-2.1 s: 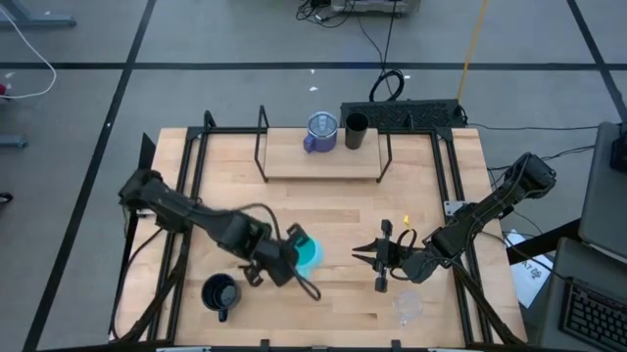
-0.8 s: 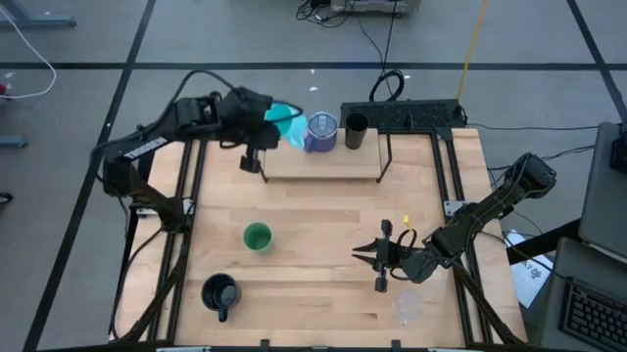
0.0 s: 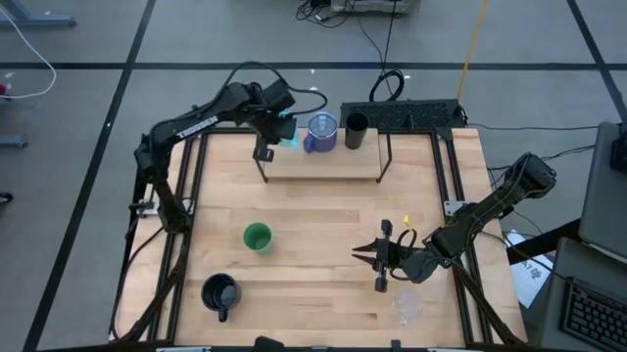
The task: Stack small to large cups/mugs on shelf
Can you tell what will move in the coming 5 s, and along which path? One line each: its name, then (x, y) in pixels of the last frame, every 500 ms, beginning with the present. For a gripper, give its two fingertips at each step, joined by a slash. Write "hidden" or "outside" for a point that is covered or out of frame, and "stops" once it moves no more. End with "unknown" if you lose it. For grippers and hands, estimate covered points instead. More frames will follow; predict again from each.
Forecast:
robot's left gripper: (279, 140)/(279, 141) (279, 138)/(279, 138) (280, 136)/(280, 137) (281, 136)/(281, 136) (282, 138)/(282, 139) (283, 135)/(282, 138) (282, 134)/(282, 139) (280, 130)/(279, 135) (276, 124)/(276, 129) (261, 142)/(260, 148) (246, 168)/(245, 174)

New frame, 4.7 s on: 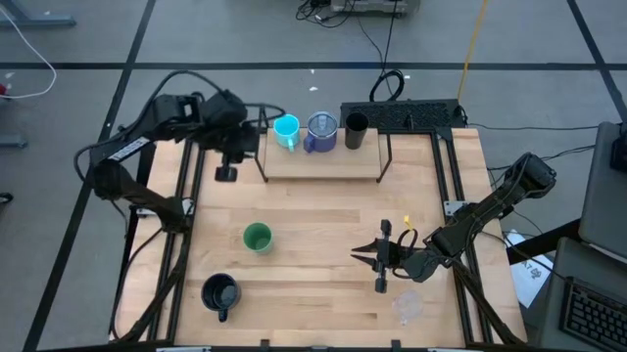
green cup: (258, 239) (258, 239) (258, 239) (258, 239) (258, 239) (258, 239) (258, 239) (258, 239) (258, 239) (261, 236) (272, 225)
robot's left gripper: (253, 151)/(252, 157) (244, 177)/(242, 183) (242, 193)/(241, 200) (239, 210)/(237, 217) (240, 224)/(238, 230) (241, 224)/(236, 239) (252, 231)/(247, 245) (255, 242)/(249, 256) (257, 244)/(252, 256) (254, 248)/(253, 249) (260, 236)/(260, 236)
robot's right gripper: (351, 254)/(351, 251) (351, 254)/(351, 251) (351, 254)/(351, 251) (351, 254)/(351, 251) (351, 254)/(351, 251) (351, 254)/(351, 251) (351, 254)/(351, 251) (351, 254)/(351, 251) (351, 254)/(351, 251) (351, 254)/(351, 250) (343, 238)/(344, 234)

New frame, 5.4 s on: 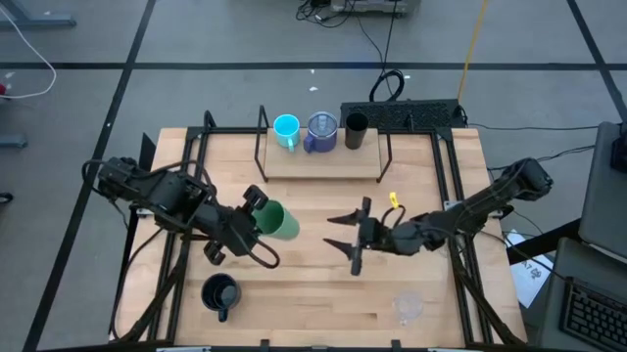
green cup: (275, 220) (279, 226) (283, 225) (285, 225) (285, 224) (284, 223) (287, 224) (289, 224) (295, 223) (312, 217) (325, 207)
robot's left gripper: (261, 231)/(261, 231) (261, 235)/(261, 235) (265, 235)/(264, 235) (269, 235)/(269, 235) (272, 234)/(268, 237) (270, 234)/(270, 234) (272, 235)/(272, 235) (273, 233)/(271, 235) (280, 230)/(273, 240) (270, 212)/(266, 225) (292, 209)/(292, 222)
robot's right gripper: (324, 237)/(328, 220) (296, 243)/(302, 210) (290, 241)/(295, 211) (291, 240)/(293, 216) (291, 240)/(293, 215) (290, 240)/(292, 214) (288, 240)/(290, 212) (288, 240)/(291, 213) (292, 240)/(294, 214) (313, 235)/(315, 210) (319, 223)/(321, 197)

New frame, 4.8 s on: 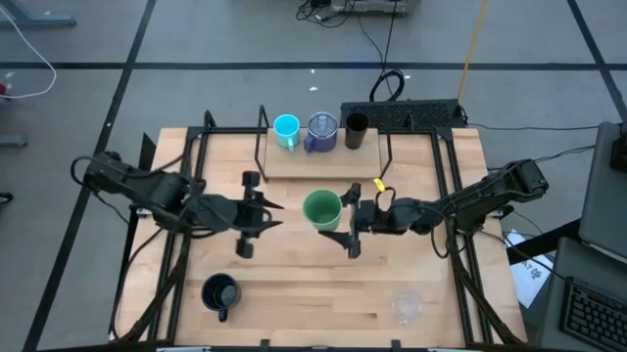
robot's left gripper: (283, 208)/(282, 221) (299, 212)/(299, 225) (307, 202)/(308, 231) (313, 200)/(313, 230) (324, 199)/(322, 229) (325, 200)/(324, 226) (325, 202)/(323, 225) (324, 204)/(323, 226) (324, 201)/(323, 223) (319, 198)/(320, 220) (311, 200)/(313, 221)
robot's right gripper: (318, 228)/(320, 202) (320, 221)/(322, 195) (318, 221)/(320, 195) (314, 221)/(317, 195) (314, 220)/(316, 194) (313, 220)/(316, 195) (312, 220)/(315, 195) (314, 224)/(320, 195) (342, 228)/(347, 199) (344, 225)/(350, 193) (329, 223)/(333, 199)

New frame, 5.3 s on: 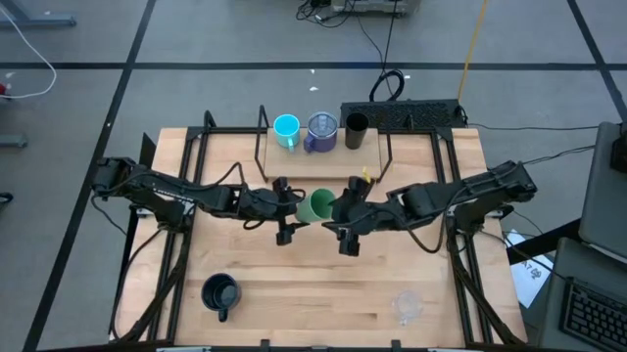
green cup: (316, 206) (316, 207) (316, 208) (319, 207) (331, 191) (347, 169) (361, 149) hidden hidden hidden hidden
robot's right gripper: (326, 225)/(329, 205) (320, 226)/(322, 213) (319, 221)/(320, 216) (320, 218)/(320, 218) (332, 207)/(332, 207) (349, 177)/(349, 177) (358, 159)/(358, 159) (355, 161)/(356, 161) (353, 157)/(354, 157) stops

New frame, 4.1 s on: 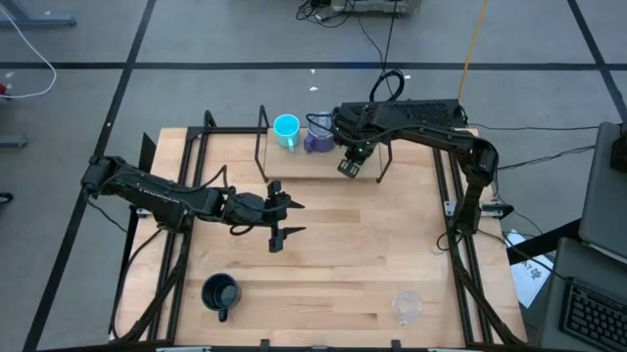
robot's left gripper: (305, 208)/(305, 228) (304, 208)/(305, 228) (304, 208)/(305, 228) (304, 208)/(305, 228) (304, 208)/(305, 228) (304, 209)/(304, 228) (288, 227)/(285, 247) (263, 239)/(257, 259) (239, 247)/(233, 266) (215, 275)/(206, 293) (211, 298)/(206, 307)
robot's right gripper: (353, 158)/(354, 156) (352, 157)/(355, 153) (352, 159)/(355, 154) (353, 157)/(354, 155) (351, 158)/(353, 154) (352, 164)/(358, 153) (348, 196)/(353, 183) (343, 242)/(346, 227) (334, 259)/(337, 245) (329, 263)/(331, 249) (326, 263)/(328, 249)

